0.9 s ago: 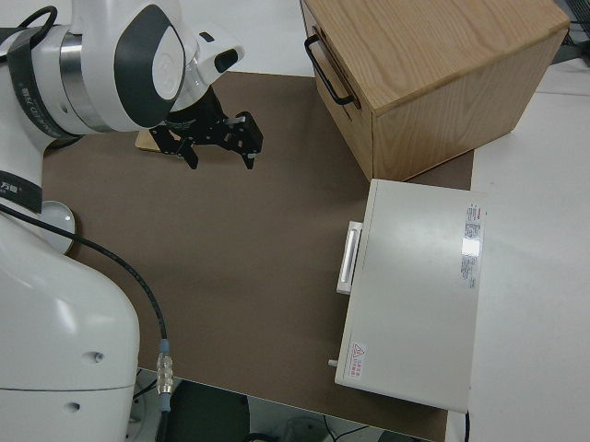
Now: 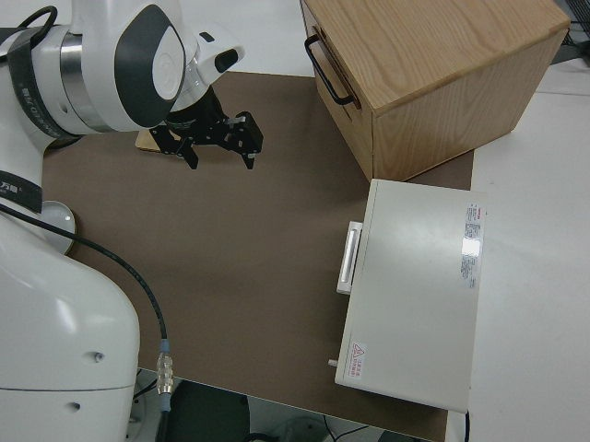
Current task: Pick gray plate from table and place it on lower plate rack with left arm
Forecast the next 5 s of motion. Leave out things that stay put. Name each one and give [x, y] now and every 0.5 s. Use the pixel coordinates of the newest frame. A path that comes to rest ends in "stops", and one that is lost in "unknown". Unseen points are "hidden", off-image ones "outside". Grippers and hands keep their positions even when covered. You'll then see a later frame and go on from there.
gray plate: [49, 229] [49, 229] [49, 229] [48, 227] [48, 222] [47, 218] hidden hidden hidden hidden hidden

